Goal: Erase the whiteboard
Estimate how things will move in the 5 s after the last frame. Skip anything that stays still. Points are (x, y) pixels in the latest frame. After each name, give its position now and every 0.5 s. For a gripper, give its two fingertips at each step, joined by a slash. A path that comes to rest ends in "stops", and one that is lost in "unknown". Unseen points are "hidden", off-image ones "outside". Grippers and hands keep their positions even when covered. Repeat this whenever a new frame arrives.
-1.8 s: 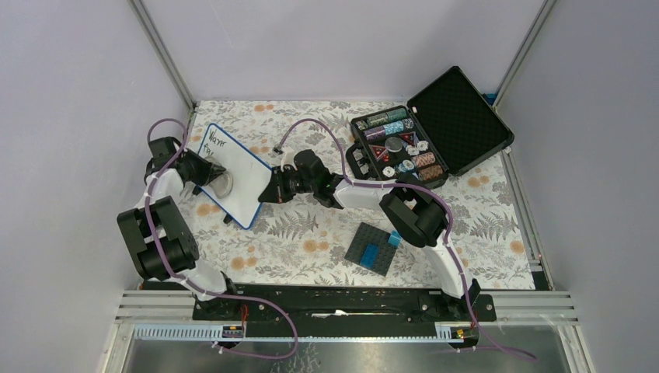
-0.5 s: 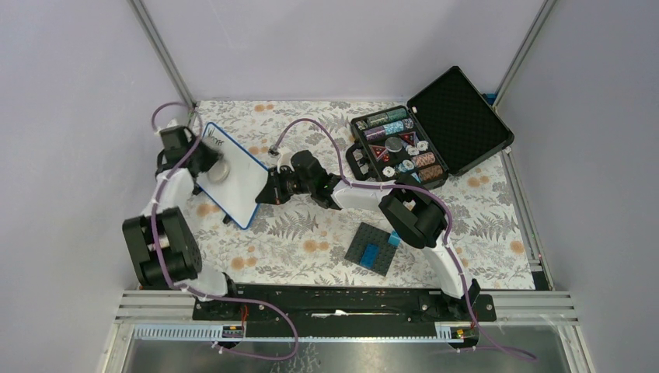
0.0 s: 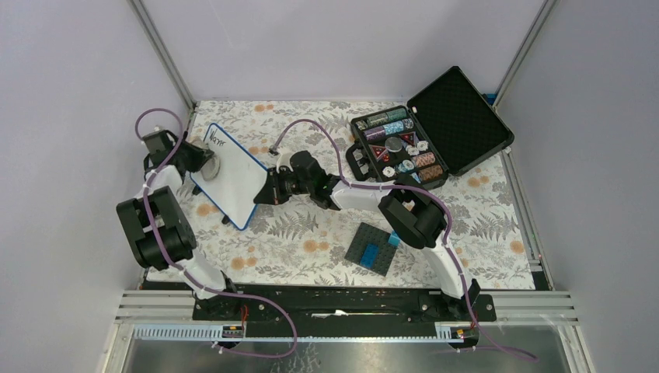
silvery sponge eraser: (206, 163) (203, 166) (203, 172) (207, 170) (209, 161) (201, 177) (200, 168) (210, 145) (209, 146) (200, 156) (215, 121)
robot's left gripper: (212, 153)/(212, 153) (210, 154)/(211, 153) (209, 163)/(209, 162) (211, 164)/(211, 163) (222, 152)/(223, 151) (207, 167)/(208, 166) (203, 164)/(204, 163) (217, 138)/(217, 137) (213, 141)/(213, 140) (206, 149)/(207, 148) (223, 117)/(223, 116)

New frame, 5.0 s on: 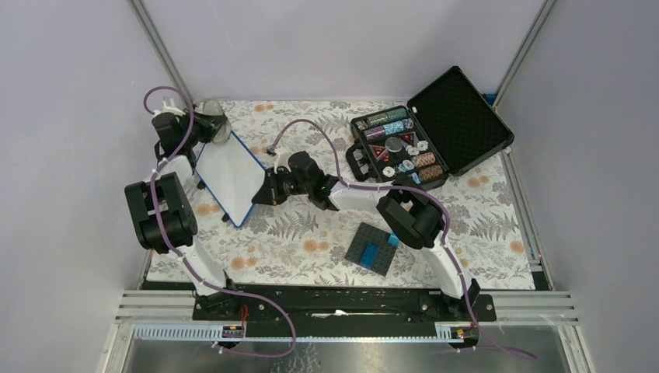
blue-framed whiteboard: (231, 173) (230, 173) (230, 172) (230, 172) (230, 171) (230, 172) (223, 180) stops
silvery sponge eraser: (215, 122) (212, 124) (209, 127) (207, 130) (215, 124) (223, 118) (200, 139) (199, 144) (196, 142) (206, 149) (200, 137)
robot's left gripper: (222, 117)/(222, 117) (205, 141)/(206, 140) (221, 117)/(221, 116) (207, 136)/(207, 135) (228, 120)/(229, 119) (235, 115)/(236, 114) (209, 133)/(209, 132) (214, 154)/(214, 153) (199, 131)/(199, 130) (220, 146)/(220, 145) (208, 127)/(208, 126)

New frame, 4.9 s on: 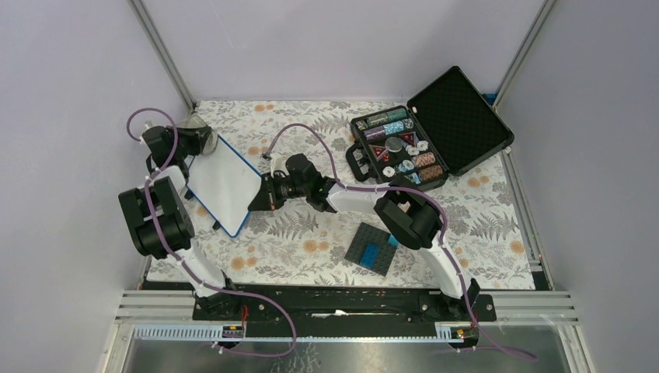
silvery sponge eraser: (200, 135) (205, 154) (200, 141) (200, 144) (204, 150) (205, 157) (201, 168) (194, 175) (215, 197) (233, 177) (234, 172)
robot's left gripper: (209, 128)/(209, 127) (215, 148)/(215, 147) (207, 132)/(207, 131) (213, 151)/(213, 150) (209, 132)/(209, 131) (220, 159)/(220, 158) (206, 161)/(206, 160) (201, 169)/(201, 168) (226, 194)/(226, 192) (246, 172)/(246, 172) (246, 167)/(247, 166)

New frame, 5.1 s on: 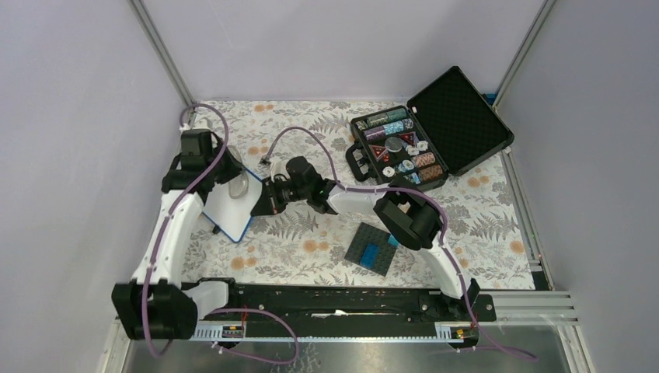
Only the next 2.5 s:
silvery sponge eraser: (234, 172) (213, 166) (244, 177) (303, 218) (319, 235) (320, 236)
robot's left gripper: (241, 166)/(242, 165) (218, 159)/(219, 158) (255, 170)/(256, 170) (315, 219)/(317, 219) (303, 210)/(335, 217) (226, 141)/(256, 145)
robot's right gripper: (252, 213)/(252, 213) (245, 230)/(255, 221) (291, 215)/(310, 204) (375, 209)/(401, 200) (401, 208)/(429, 200) (489, 180)/(517, 170)

